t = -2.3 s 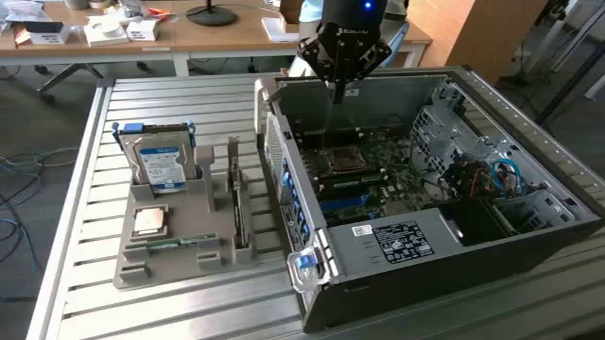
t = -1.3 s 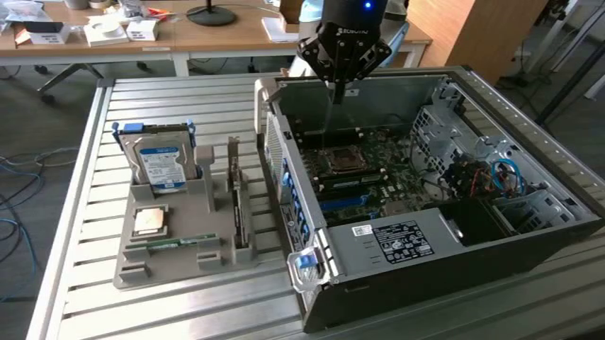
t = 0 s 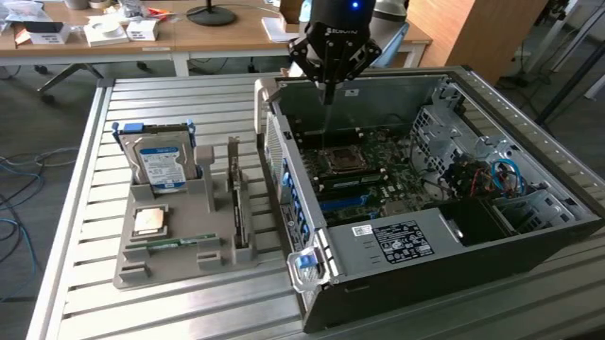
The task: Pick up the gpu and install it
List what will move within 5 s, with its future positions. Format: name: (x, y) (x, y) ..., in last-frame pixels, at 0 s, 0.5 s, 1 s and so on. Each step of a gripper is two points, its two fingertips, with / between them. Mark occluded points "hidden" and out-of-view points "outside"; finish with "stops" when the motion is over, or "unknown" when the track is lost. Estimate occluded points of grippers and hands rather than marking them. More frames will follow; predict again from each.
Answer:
gripper: (326, 100)/(325, 100) (321, 100)/(321, 100) (316, 101)/(316, 101) (311, 101)/(311, 101) (306, 102)/(306, 102) (301, 102)/(301, 102) (296, 103)/(296, 103) (292, 103)/(291, 103) (288, 103)/(287, 103) (284, 104)/(284, 104) (282, 104)/(282, 104)

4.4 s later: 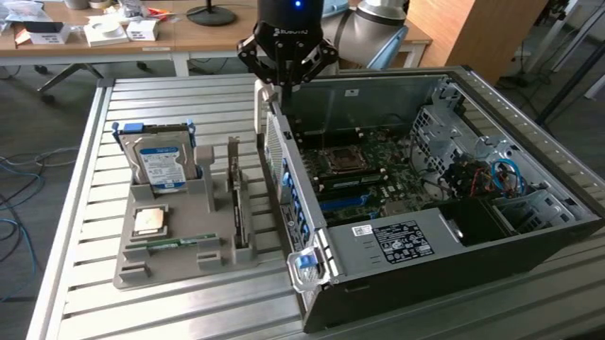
gripper: (285, 104)/(284, 104) (283, 104)/(282, 104) (279, 104)/(278, 104) (275, 105)/(274, 105) (270, 105)/(269, 105) (266, 106)/(265, 106) (261, 107)/(260, 107) (255, 107)/(255, 108) (250, 108)/(250, 108) (245, 109)/(244, 109) (239, 110)/(239, 110)

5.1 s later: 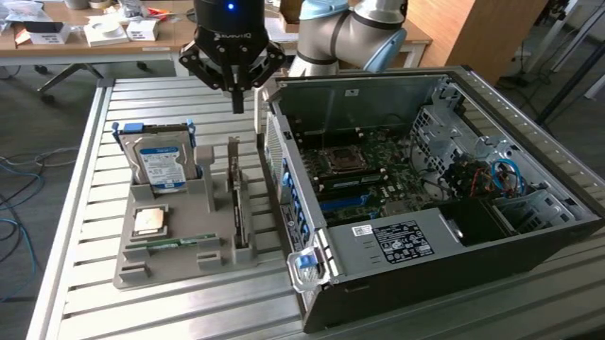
gripper: (238, 110)/(238, 110) (236, 111)/(235, 111) (235, 111)/(235, 111) (235, 113)/(235, 113) (235, 117)/(234, 117) (233, 121)/(233, 121) (232, 124)/(231, 124) (230, 127)/(230, 127) stops

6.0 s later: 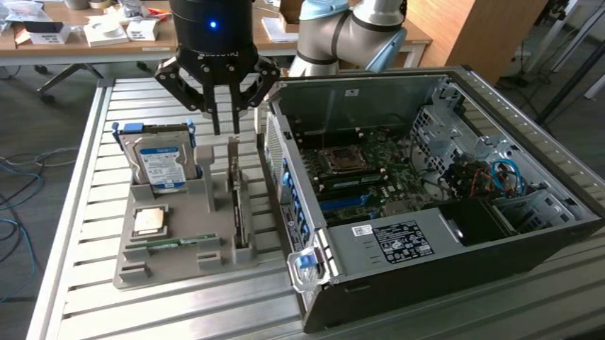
gripper: (236, 130)/(220, 132) (240, 130)/(216, 132) (240, 130)/(216, 132) (240, 133)/(216, 135) (241, 136)/(216, 138) (241, 139)/(217, 141) (241, 143)/(217, 145) (241, 146)/(218, 148) (242, 150)/(218, 152) (242, 152)/(219, 154) (242, 155)/(219, 157)

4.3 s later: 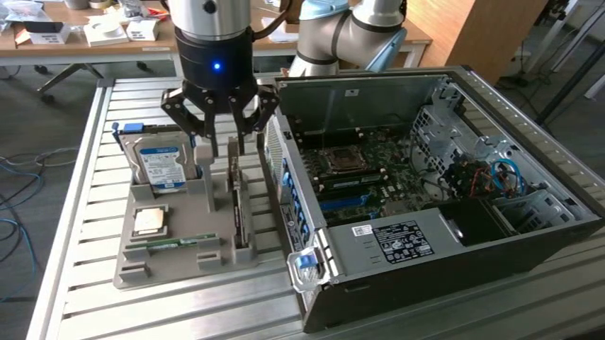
gripper: (242, 151)/(219, 153) (242, 154)/(219, 156) (242, 157)/(219, 159) (242, 159)/(220, 161) (243, 160)/(220, 162) (243, 162)/(220, 165) (243, 164)/(221, 166) (243, 164)/(221, 167) (244, 168)/(221, 170) (244, 170)/(221, 173) (244, 173)/(222, 175)

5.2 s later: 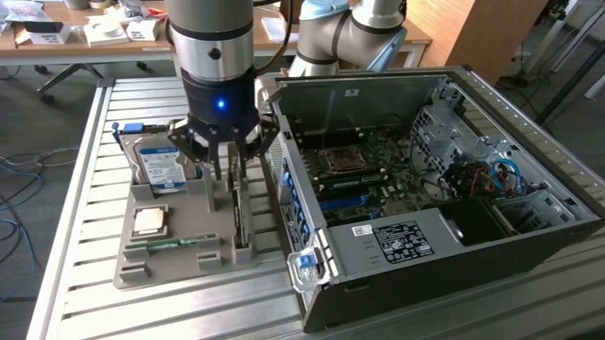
gripper: (244, 174)/(222, 176) (244, 176)/(222, 179) (244, 178)/(222, 180) (245, 178)/(223, 181) (246, 179)/(224, 181) (246, 182)/(224, 185) (246, 185)/(225, 187) (246, 186)/(225, 188) (247, 186)/(226, 189) stops

